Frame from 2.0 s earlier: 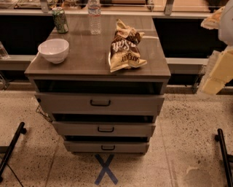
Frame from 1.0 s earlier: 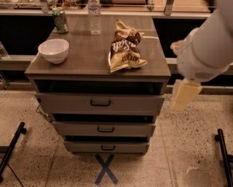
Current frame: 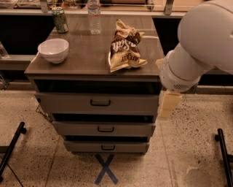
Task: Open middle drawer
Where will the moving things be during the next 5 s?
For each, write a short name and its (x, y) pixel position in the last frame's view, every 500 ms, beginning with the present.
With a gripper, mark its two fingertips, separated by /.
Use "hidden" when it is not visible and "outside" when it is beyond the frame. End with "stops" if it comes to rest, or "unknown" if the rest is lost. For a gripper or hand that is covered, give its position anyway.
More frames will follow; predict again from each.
robot gripper: (157, 62)/(163, 118) (150, 87)/(160, 138) (150, 107)/(159, 157) (146, 115)/(156, 164) (142, 122)/(153, 170) (139, 127)/(151, 175) (137, 127)/(149, 175) (132, 132)/(143, 177) (128, 132)/(138, 175) (128, 130)/(136, 172) (131, 125)/(135, 163)

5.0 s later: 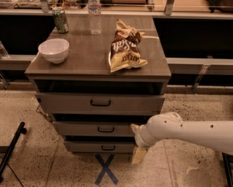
gray drawer with black handle: (104, 126) (104, 126) (104, 126) (104, 126) (104, 126) (104, 126) (104, 126) (104, 128) (104, 130) (103, 132) (103, 133)
robot gripper: (131, 125)/(135, 163) (138, 124)/(137, 161) (143, 122)/(141, 158) (141, 119)/(138, 153) (139, 118)/(136, 150) (138, 119)/(136, 149) (137, 120)/(135, 145) (136, 123)/(135, 143) (136, 127)/(135, 146) (136, 131)/(136, 150) (137, 134)/(138, 156)

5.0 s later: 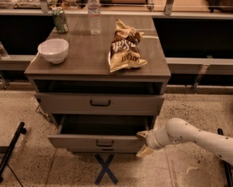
robot gripper: (137, 134)/(138, 156) (136, 131)/(137, 154) (135, 129)/(136, 152) (135, 131)/(135, 144) (134, 132)/(135, 135) (133, 131)/(134, 134) (133, 130)/(133, 133) (132, 131)/(133, 134) (132, 131)/(133, 134) (134, 133)/(134, 137) (137, 138)/(138, 141)

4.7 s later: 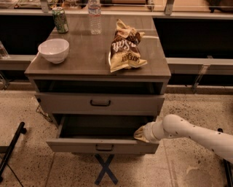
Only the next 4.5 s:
gray drawer with black handle: (103, 136) (102, 138) (102, 140) (102, 142) stops
robot gripper: (134, 134)/(135, 137) (139, 140)/(139, 142) (140, 144)/(141, 147) (140, 147)/(141, 150) (139, 148)/(140, 152) (138, 148)/(139, 152) (137, 147)/(139, 151) (138, 145)/(139, 148) (141, 138)/(142, 141) (143, 136)/(144, 140)

